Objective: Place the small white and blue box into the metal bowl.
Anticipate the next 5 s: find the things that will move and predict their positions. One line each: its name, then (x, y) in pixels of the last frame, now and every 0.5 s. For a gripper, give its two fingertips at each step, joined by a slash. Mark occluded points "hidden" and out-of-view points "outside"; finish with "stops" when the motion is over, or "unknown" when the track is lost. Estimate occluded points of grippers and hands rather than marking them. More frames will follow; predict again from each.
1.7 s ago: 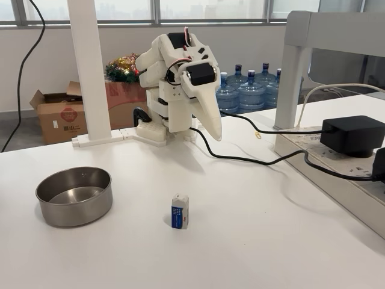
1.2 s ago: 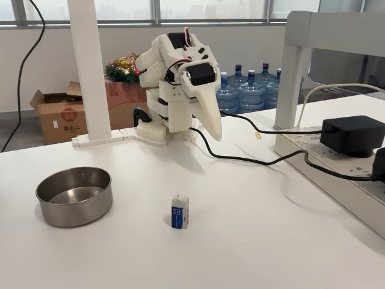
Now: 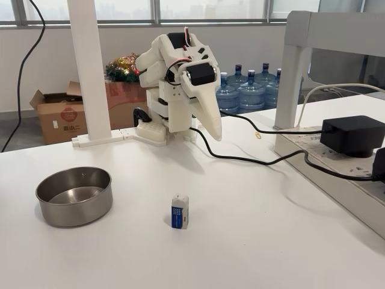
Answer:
gripper: (221, 140)/(221, 140) (221, 140)/(221, 140) (220, 140)/(221, 140) (220, 140)/(221, 140) (224, 145)/(224, 145) (194, 159)/(194, 159) (184, 166)/(183, 166) (182, 168)/(155, 168) (182, 186)/(150, 187) (187, 201)/(144, 203) (200, 206)/(151, 210)

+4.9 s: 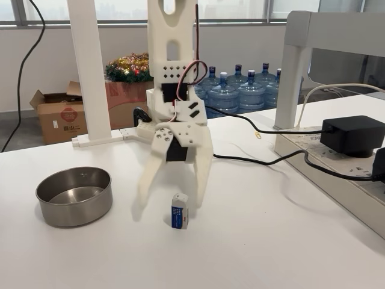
small white and blue box: (180, 212) (180, 212) (180, 212) (180, 212) (181, 212) (182, 211) (177, 205) (128, 173) (80, 160) (67, 172) (87, 203)
gripper: (197, 206)/(150, 210) (200, 211)/(149, 215) (206, 222)/(161, 226) (204, 223)/(168, 226) (194, 223)/(160, 226) (194, 223)/(173, 225) (191, 223)/(179, 223) (155, 180)/(142, 179) (68, 161)/(58, 159) (68, 165)/(47, 158) (136, 140)/(105, 133)

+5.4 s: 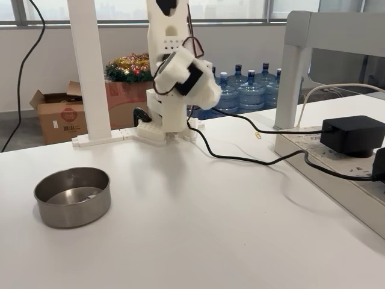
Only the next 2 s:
gripper: (215, 107)/(190, 90) (269, 87)/(268, 57) (241, 127)/(248, 108) (224, 142)/(233, 131) (224, 142)/(233, 131)

